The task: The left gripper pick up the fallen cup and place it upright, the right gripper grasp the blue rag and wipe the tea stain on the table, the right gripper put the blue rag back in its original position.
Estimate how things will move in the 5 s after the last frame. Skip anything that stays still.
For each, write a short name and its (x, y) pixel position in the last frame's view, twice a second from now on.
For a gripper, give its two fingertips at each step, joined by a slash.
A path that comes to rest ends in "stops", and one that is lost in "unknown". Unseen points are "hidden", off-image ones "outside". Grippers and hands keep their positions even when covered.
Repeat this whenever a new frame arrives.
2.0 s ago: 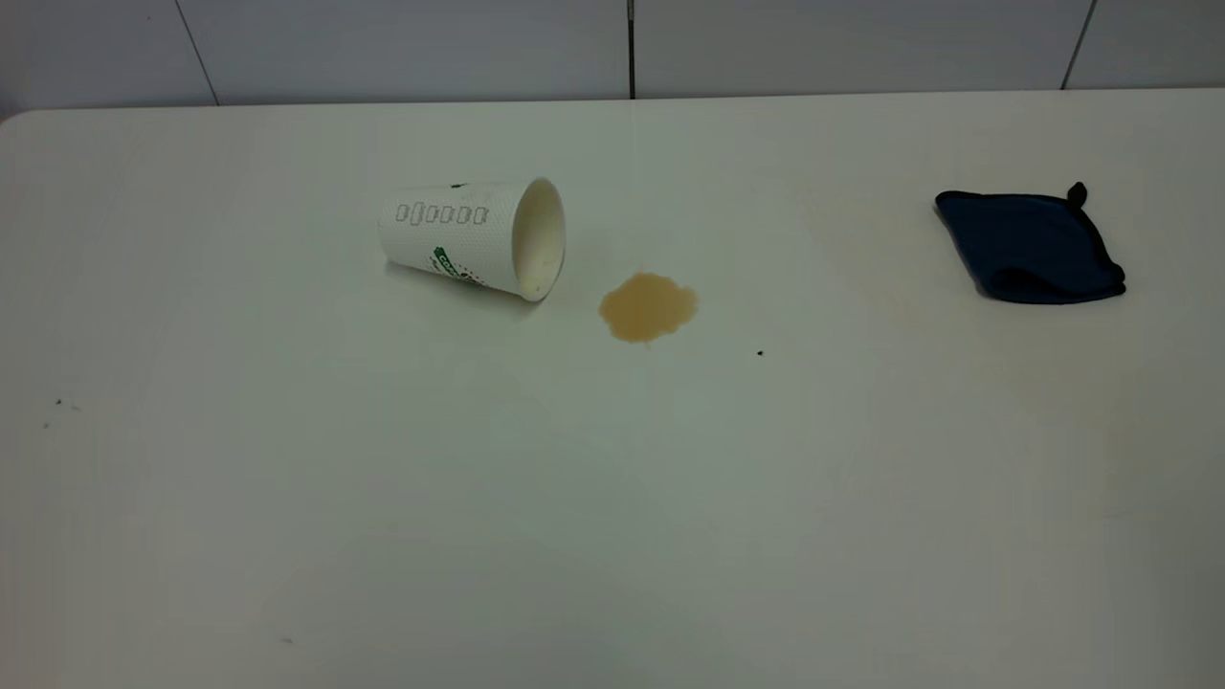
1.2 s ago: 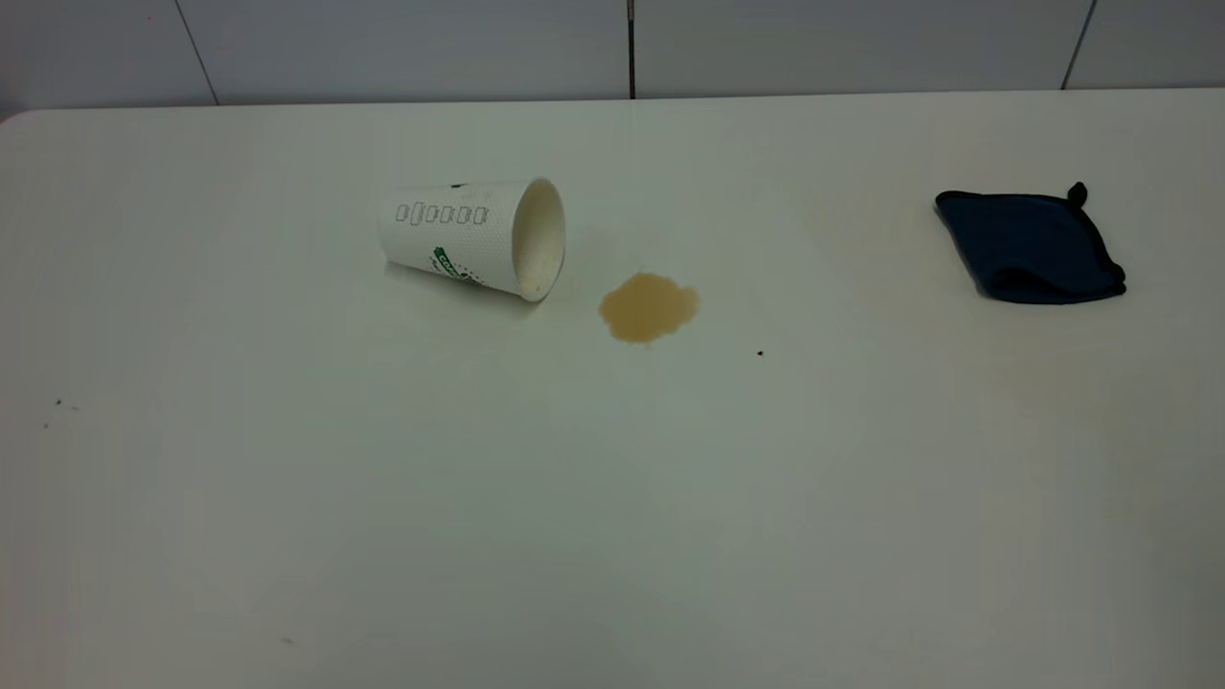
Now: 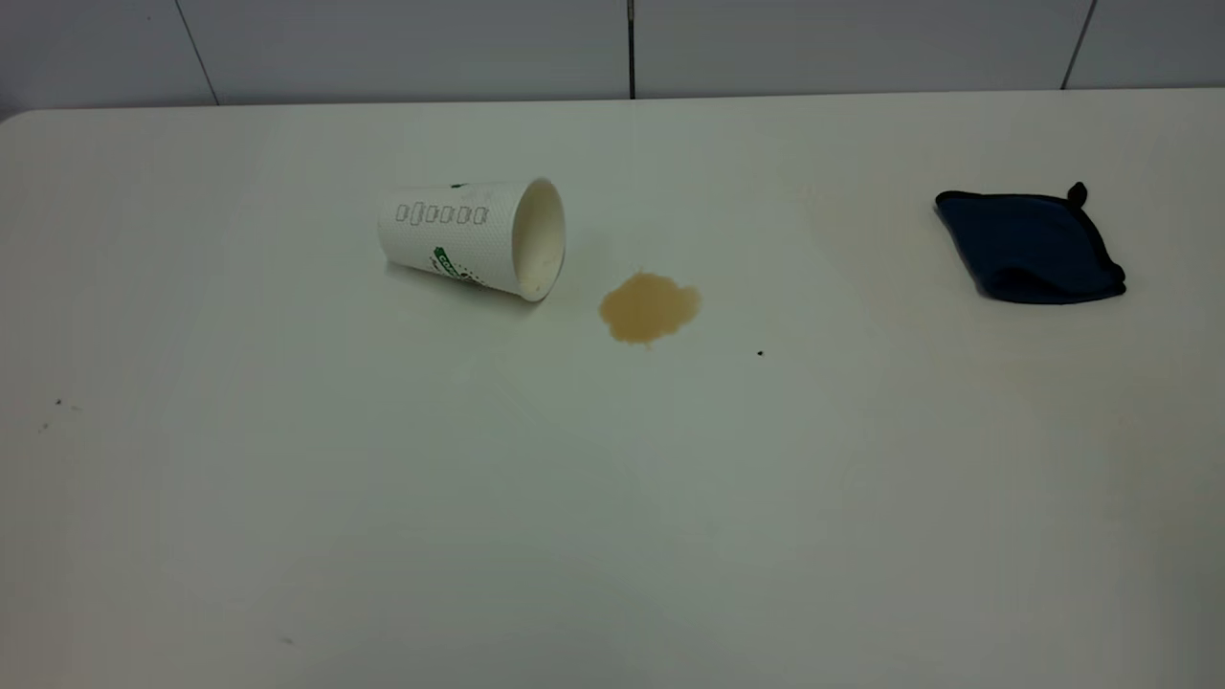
white paper cup: (475, 237) (475, 237) (475, 237) (475, 237) (475, 237) (475, 237) (475, 237) (475, 237) (475, 237) (480, 232) (505, 203)
robot's left gripper: outside outside outside outside outside (376, 58)/(396, 76) (462, 126)/(485, 142) (456, 121)/(499, 148) (471, 139)/(558, 200) (468, 189)/(545, 241) (441, 204)/(491, 239)

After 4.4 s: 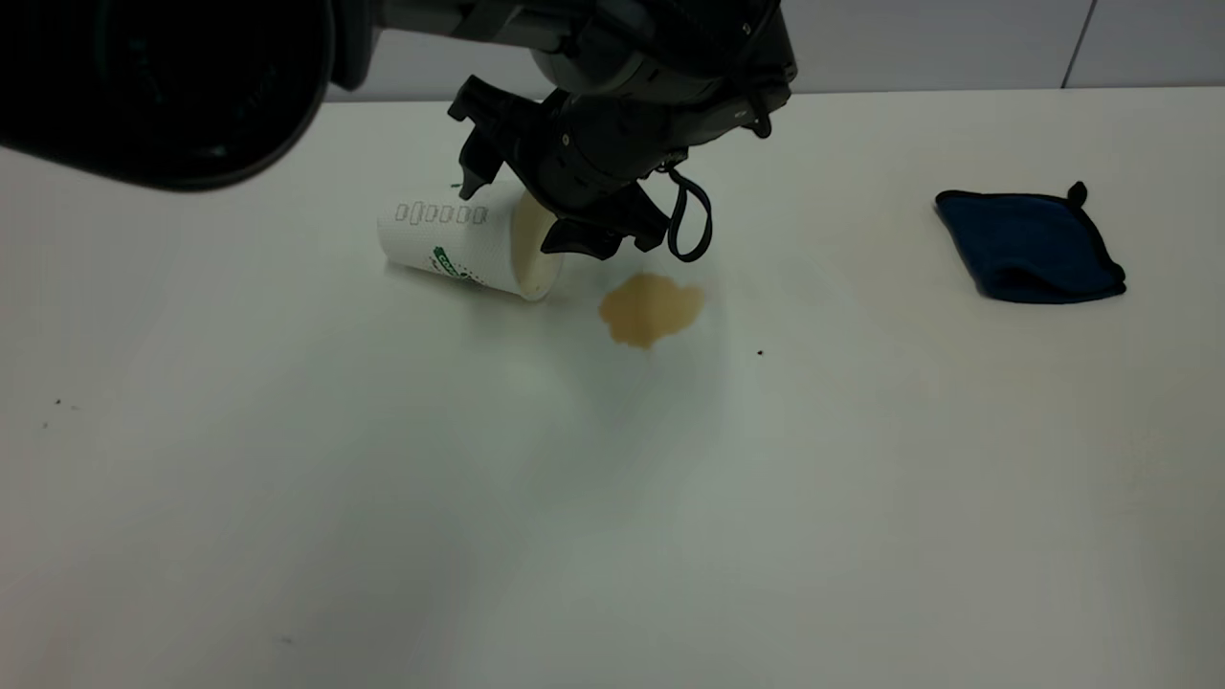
white paper cup: (475, 237) (500, 209) (526, 180) (588, 90) (547, 94) (544, 166) stops
robot's left gripper: (474, 181)/(552, 235) (442, 205)/(505, 246) (461, 185)/(464, 186) (534, 66)/(535, 66) (498, 96)/(501, 96) (490, 154)/(499, 153) (476, 156)/(537, 143) outside outside outside outside

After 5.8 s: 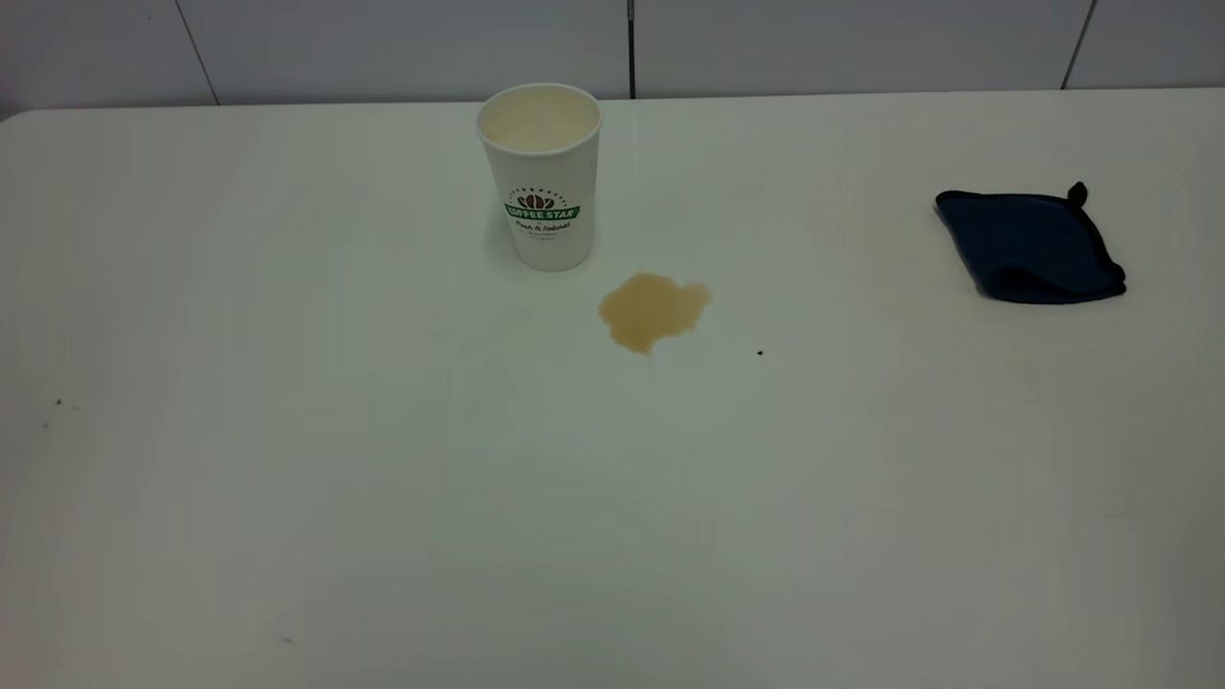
robot's right gripper: outside outside outside outside outside outside outside outside (1153, 107)/outside (989, 164)/(1078, 170) (983, 224)/(1066, 222)

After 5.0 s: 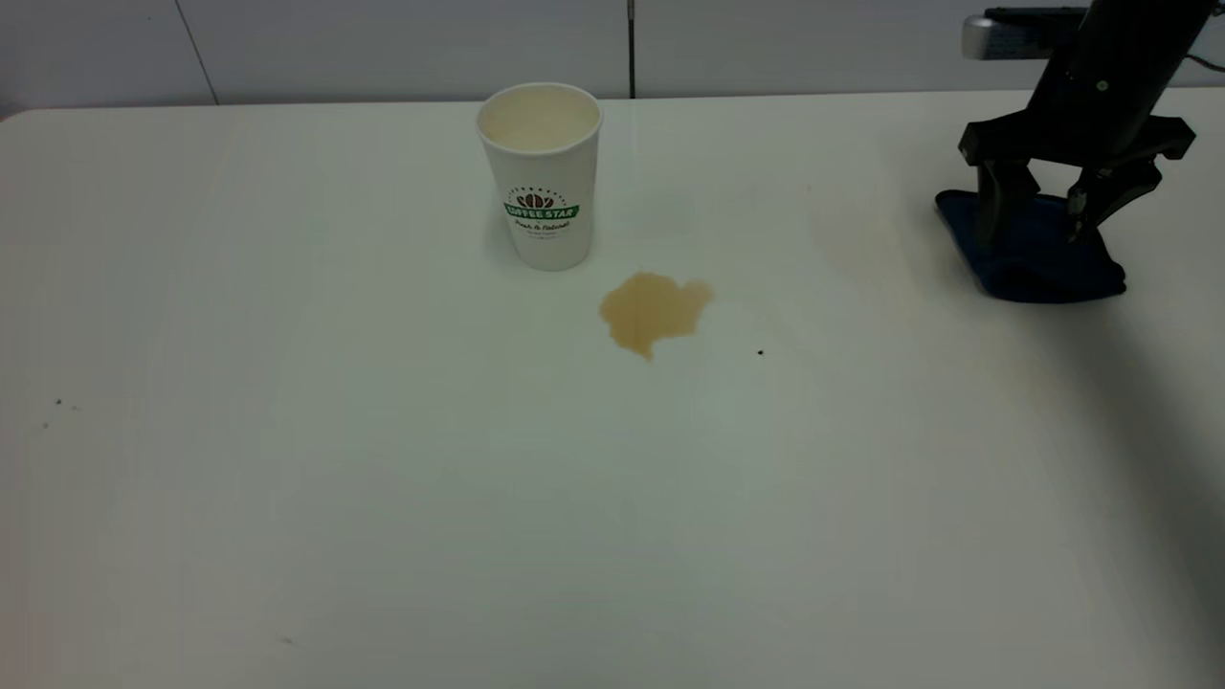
dark blue rag: (1030, 245) (1030, 245) (1016, 245) (922, 268) (750, 321) (584, 370) (596, 330) (707, 273) (841, 236) (910, 234) (980, 231)
robot's right gripper: (985, 226)/(1069, 223) (1003, 252)/(1080, 241) (997, 259)/(1040, 256) (938, 266)/(945, 266) (727, 327)/(734, 326) (583, 380)/(590, 377) (586, 336)/(592, 334) (704, 280)/(710, 278) (939, 237)/(946, 236) (1017, 228)/(1065, 224) (1034, 108)/(1131, 101)

